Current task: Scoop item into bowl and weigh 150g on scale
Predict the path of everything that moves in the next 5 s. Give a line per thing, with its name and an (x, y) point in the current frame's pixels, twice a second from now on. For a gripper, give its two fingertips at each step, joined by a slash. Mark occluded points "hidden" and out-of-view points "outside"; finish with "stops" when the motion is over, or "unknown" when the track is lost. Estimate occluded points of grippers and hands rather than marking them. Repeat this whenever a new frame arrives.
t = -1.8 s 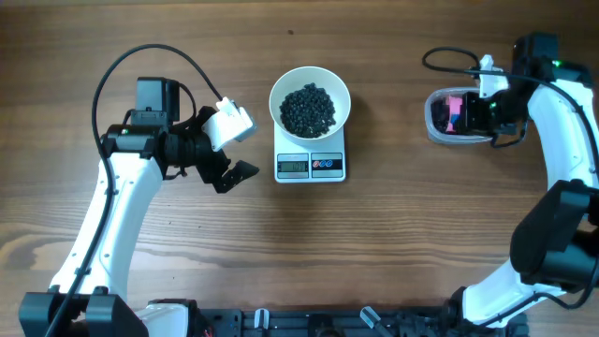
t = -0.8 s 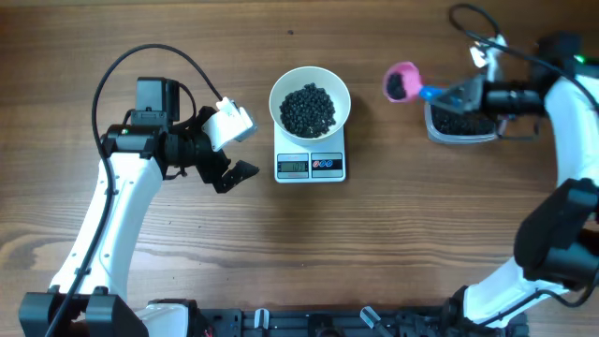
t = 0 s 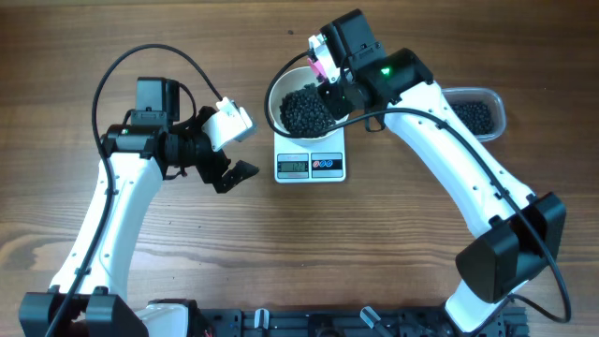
pink scoop with blue handle: (321, 70) (413, 80) (470, 95) (462, 115) (474, 111) (405, 89) (337, 76) (317, 81) (421, 47) (447, 86) (466, 118)
right gripper: (326, 75)/(322, 81) (419, 82)/(417, 89) (476, 94)/(476, 101) (465, 113)/(465, 120) (490, 116)/(488, 124) (428, 95)/(425, 103) (361, 81)/(359, 90) (324, 85)/(319, 91) (437, 52)/(435, 60) (458, 89)/(457, 96) (475, 119)/(474, 126)

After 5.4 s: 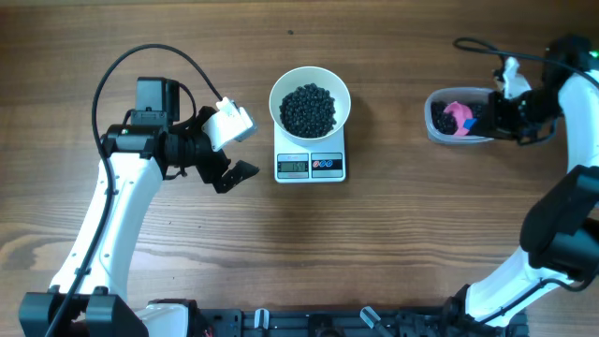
pink scoop with blue handle: (461, 119) (471, 118) (477, 75) (391, 83) (321, 90) (311, 99) (320, 92) (395, 65) (408, 68) (332, 64) (336, 60)
right gripper: (473, 122)/(470, 129) (484, 119)/(481, 126) (477, 82)/(475, 90) (396, 87)/(393, 94) (330, 91)/(326, 97) (322, 101)/(319, 107) (340, 95)/(338, 103) (422, 75)/(418, 83) (431, 79)/(427, 87) (353, 73)/(350, 80) (355, 68)/(352, 76)

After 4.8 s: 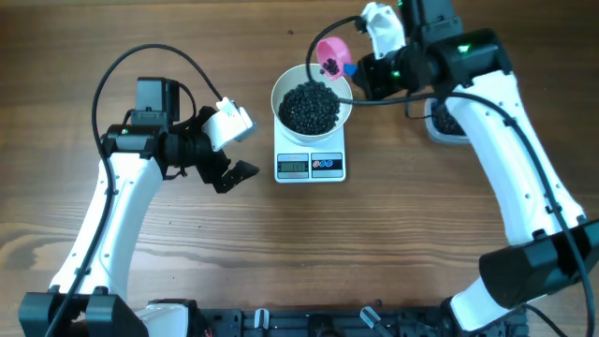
pink scoop with blue handle: (337, 60) (346, 56) (421, 53) (494, 106) (464, 124) stops
left gripper: (245, 114)/(258, 169) (245, 114)/(258, 169) (245, 114)/(258, 169) (245, 114)/(258, 169) (245, 114)/(258, 169) (245, 114)/(258, 169) (245, 114)/(258, 169) (245, 114)/(258, 169) (245, 114)/(258, 169) (245, 114)/(258, 169) (230, 127)/(256, 176)
right gripper: (356, 68)/(353, 76) (368, 65)/(365, 73) (447, 65)/(443, 73) (507, 107)/(506, 118) (470, 113)/(476, 131) (481, 107)/(497, 135) (508, 106)/(505, 150) (487, 140)/(519, 161) (453, 167)/(513, 166) (445, 170)/(502, 169) (445, 170)/(502, 169)

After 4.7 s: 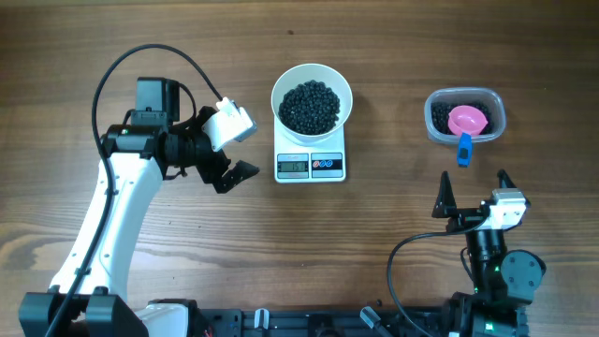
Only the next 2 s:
left gripper: (245, 114)/(258, 169) (219, 136)/(254, 180) (198, 152)/(245, 183) (180, 164)/(231, 180) (163, 175)/(217, 178)

